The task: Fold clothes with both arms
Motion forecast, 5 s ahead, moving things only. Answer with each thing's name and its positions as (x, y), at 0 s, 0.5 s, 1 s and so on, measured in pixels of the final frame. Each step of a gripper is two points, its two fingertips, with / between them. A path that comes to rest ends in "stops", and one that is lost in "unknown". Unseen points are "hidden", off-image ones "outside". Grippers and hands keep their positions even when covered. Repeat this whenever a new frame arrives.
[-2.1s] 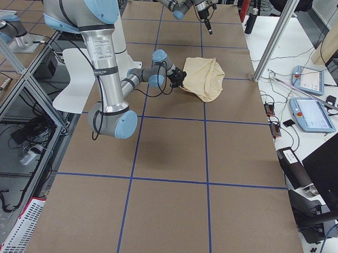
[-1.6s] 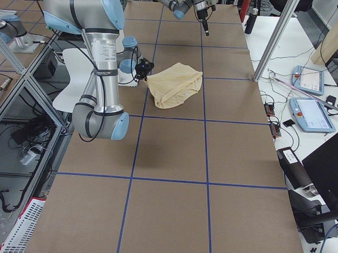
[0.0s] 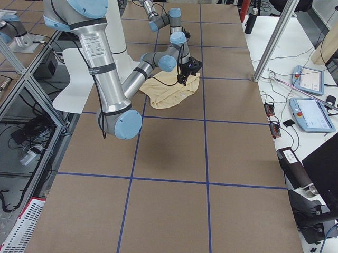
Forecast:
pale yellow shirt: (171, 86) (171, 86) (171, 86) (171, 86) (171, 85) (186, 77) (194, 71) stops
robot's left gripper: (177, 59)/(178, 61) (177, 62)/(179, 63) (177, 63)/(179, 65) (177, 64)/(179, 65) (180, 63)/(180, 63) (207, 54)/(207, 54) (227, 52)/(227, 53) (225, 39)/(226, 40) (220, 31)/(221, 33) stops
robot's right gripper: (196, 78)/(187, 87) (200, 83)/(191, 92) (201, 84)/(192, 94) (201, 85)/(192, 94) (201, 85)/(192, 94) (201, 85)/(192, 94) (201, 81)/(192, 90) (189, 69)/(182, 78) (177, 62)/(174, 70) (169, 66)/(170, 70) (168, 68)/(169, 71)

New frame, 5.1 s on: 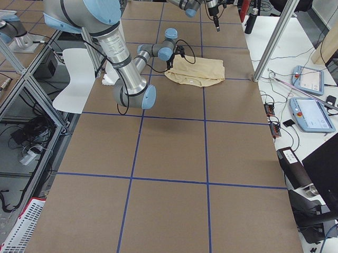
robot's right gripper: (169, 68)/(169, 70) (169, 70)/(169, 70) (166, 72)/(166, 73) (165, 73)/(165, 74) (169, 68)/(166, 74) (173, 70)/(166, 75) (173, 71)/(165, 77) (175, 72)/(167, 78) (174, 74)/(169, 78) (171, 76)/(171, 76) (170, 76)/(170, 77)

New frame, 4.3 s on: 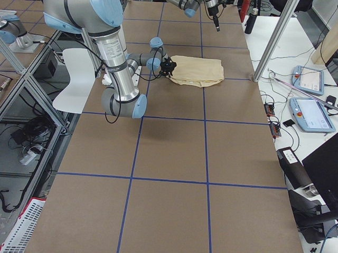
pale yellow shirt: (195, 71) (195, 72) (194, 72) (194, 72) (193, 73) (193, 73) (193, 73) (192, 73) (192, 72) (189, 73) (186, 73)
robot's left gripper: (219, 30)/(219, 32) (218, 30)/(218, 32) (200, 40)/(201, 40) (176, 53)/(178, 53) (169, 58)/(171, 58) (168, 59)/(170, 60) (168, 60)/(170, 61) (168, 61)/(169, 61) (167, 59)/(167, 59) (162, 48)/(162, 48) (168, 44)/(168, 44)
robot's right gripper: (172, 76)/(170, 77) (171, 76)/(170, 76) (169, 76)/(169, 76) (168, 78)/(168, 78) (168, 78)/(168, 78) (168, 78)/(167, 78) (167, 78)/(167, 78) (167, 78)/(167, 78) (167, 77)/(167, 78) (161, 71)/(161, 72) (168, 65)/(167, 65)

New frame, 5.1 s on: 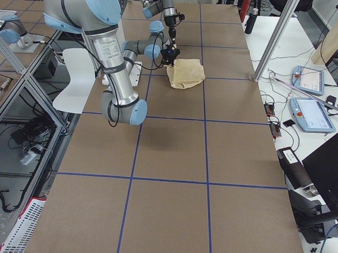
robot's left gripper: (174, 45)/(174, 45) (194, 51)/(194, 51) (210, 52)/(211, 53) (214, 45)/(217, 46) (217, 29)/(217, 32) (214, 8)/(211, 12) outside/(206, 1) outside outside stops
robot's right gripper: (173, 66)/(173, 66) (187, 72)/(187, 72) (210, 78)/(208, 79) (227, 75)/(222, 83) (233, 94)/(231, 104) (236, 123)/(238, 138) (228, 150)/(232, 167) (223, 156)/(228, 174) (221, 156)/(226, 174) (206, 163)/(209, 182) (200, 162)/(203, 180)

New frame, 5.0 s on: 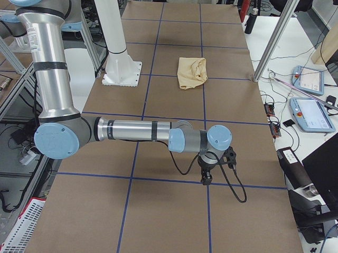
robot's right gripper: (200, 162)/(203, 180) (201, 156)/(204, 174) (191, 153)/(196, 171) (190, 151)/(196, 167) stops

